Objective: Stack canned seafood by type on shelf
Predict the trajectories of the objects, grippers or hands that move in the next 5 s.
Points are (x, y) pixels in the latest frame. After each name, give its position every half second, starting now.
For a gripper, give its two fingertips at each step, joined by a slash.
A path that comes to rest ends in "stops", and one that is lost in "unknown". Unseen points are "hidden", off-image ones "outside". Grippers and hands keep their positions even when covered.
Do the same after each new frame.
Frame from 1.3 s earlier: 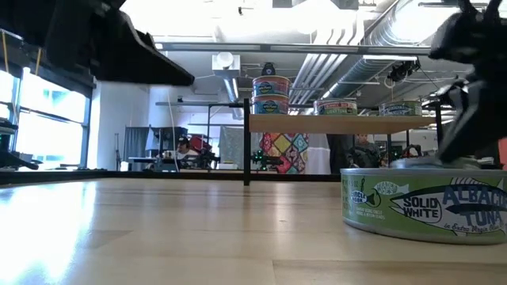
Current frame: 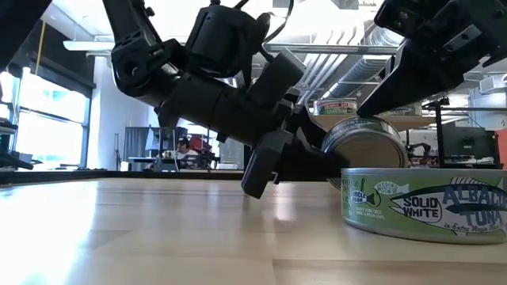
blue and silver seafood can: (365, 154) (364, 156) (364, 158) (363, 160) (371, 114) (379, 67) (380, 86) (386, 104) (383, 108) stops
robot's left gripper: (345, 151)/(347, 174) (347, 159)/(348, 170) (345, 160)/(348, 170) (341, 163)/(344, 174) (277, 183)/(279, 197) (286, 171)/(290, 183) (287, 169)/(292, 181) (288, 169)/(292, 181) (289, 168)/(294, 180) (289, 168)/(294, 180) (296, 147)/(301, 160)
robot's right gripper: (359, 114)/(359, 114) (365, 107)/(360, 111) (370, 139)/(351, 132) (359, 150)/(353, 147) (363, 59)/(362, 56) (372, 66)/(372, 61) (375, 87)/(376, 82) (383, 104)/(382, 98) (381, 107)/(380, 97) (381, 99)/(380, 89) (367, 70)/(370, 67)

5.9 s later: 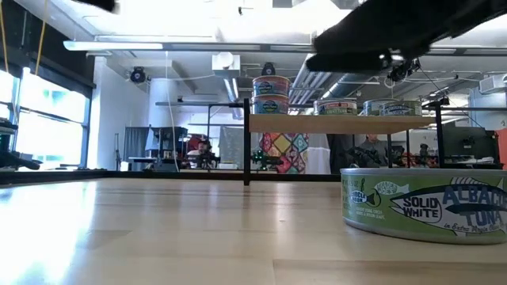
green and white light tuna can: hidden hidden hidden hidden (125, 188) (174, 186) (183, 183) (221, 176) (229, 169) (227, 168) (225, 165)
green albacore tuna can: (428, 205) (428, 205) (428, 205) (428, 205) (428, 205) (428, 205) (435, 206) (463, 207) stops
robot's left gripper: (131, 10)/(102, 2) outside (24, 164)/(10, 168) (159, 99)/(157, 99) (44, 153)/(41, 153) (131, 193)/(131, 193) (126, 120)/(126, 120) (125, 105)/(125, 105) (145, 117)/(144, 119) (200, 136)/(183, 171) (221, 158)/(211, 192)
robot's right gripper: (315, 48)/(309, 66) (241, 92)/(247, 100) (233, 82)/(239, 91) (231, 93)/(234, 102) (185, 155)/(175, 135) (175, 196)/(171, 173) (187, 189)/(187, 188) (227, 156)/(227, 156) (229, 136)/(229, 136) (227, 136)/(227, 136) (222, 132)/(222, 132)

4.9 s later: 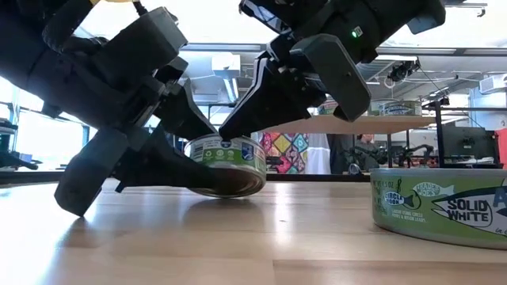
green and white light tuna can: (226, 166) (222, 162) (235, 151) (254, 128) (303, 83) (358, 43) (350, 63) (342, 82) (336, 94) stops
robot's left gripper: (220, 158)/(209, 194) (219, 161)/(215, 180) (231, 144)/(226, 162) (254, 104)/(254, 117) (241, 112)/(241, 135) (233, 126)/(234, 149) (231, 131)/(232, 154) stops
robot's right gripper: (224, 133)/(224, 133) (215, 111)/(216, 111) (293, 115)/(268, 99) (282, 121)/(271, 104) (321, 86)/(314, 82) (352, 40)/(353, 35) (336, 85)/(336, 79) (344, 96)/(342, 87) (348, 93)/(348, 80) (365, 91)/(364, 78) (353, 72)/(352, 73)

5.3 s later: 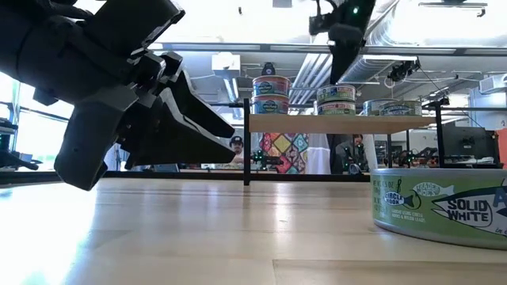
green albacore tuna can: (463, 207) (463, 207) (463, 207) (463, 207) (463, 207) (463, 207) (440, 205) (326, 194) (259, 187) (261, 184) (261, 173)
robot's left gripper: (232, 134)/(232, 157) (232, 134)/(232, 157) (233, 134)/(233, 156) (233, 134)/(233, 156) (233, 134)/(233, 156) (235, 137)/(235, 157) (259, 133)/(258, 146) (263, 104)/(257, 120) (265, 163)/(257, 186) (247, 199)/(244, 203) (256, 135)/(255, 135)
robot's right gripper: (333, 83)/(333, 83) (334, 83)/(334, 83) (336, 90)/(336, 90) (344, 91)/(344, 91) (328, 65)/(328, 65) (324, 64)/(324, 64) (461, 122)/(461, 122) (259, 133)/(259, 133) (319, 99)/(319, 99) (331, 116)/(328, 119) (339, 120)/(313, 101)

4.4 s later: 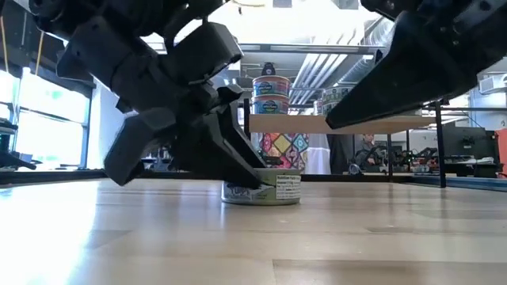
green albacore tuna can: (261, 187) (261, 175) (263, 167) (265, 159) (269, 159) (288, 133) (316, 82) (344, 30) (373, 7) (388, 48) (401, 86)
robot's left gripper: (250, 194)/(242, 207) (254, 158)/(254, 158) (261, 117)/(261, 117) (270, 123)/(270, 123) (275, 113)/(275, 113) (272, 118)/(272, 118) (273, 108)/(272, 107) (219, 49)/(218, 48) (215, 90)/(213, 90) (221, 119)/(220, 119) (221, 119)/(219, 119)
robot's right gripper: (331, 119)/(330, 122) (339, 119)/(315, 104) (313, 123)/(291, 101) (289, 149)/(270, 118) (280, 169)/(271, 135) (272, 147)/(266, 122) (277, 151)/(275, 136) (332, 51)/(333, 38) outside (384, 47)/(386, 41) (393, 88)/(393, 81)

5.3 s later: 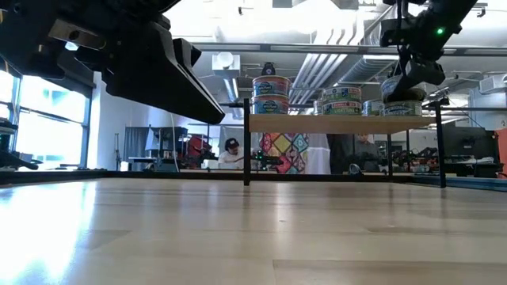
robot's left gripper: (221, 119)/(219, 120) (221, 119)/(219, 120) (221, 119)/(219, 120) (220, 119)/(219, 120) (226, 112)/(225, 112) (245, 58)/(243, 57) (179, 1)/outside (138, 38)/(137, 36) (126, 63)/(124, 61) (118, 77)/(118, 77) (121, 68)/(121, 68)
robot's right gripper: (396, 92)/(395, 82) (395, 91)/(395, 76) (400, 95)/(400, 80) (390, 82)/(393, 69) (375, 78)/(375, 92) (393, 83)/(371, 111) (425, 12)/(394, 48) (466, 4)/(428, 42) (456, 27)/(437, 41) (463, 50)/(462, 51) (463, 49)/(463, 49)

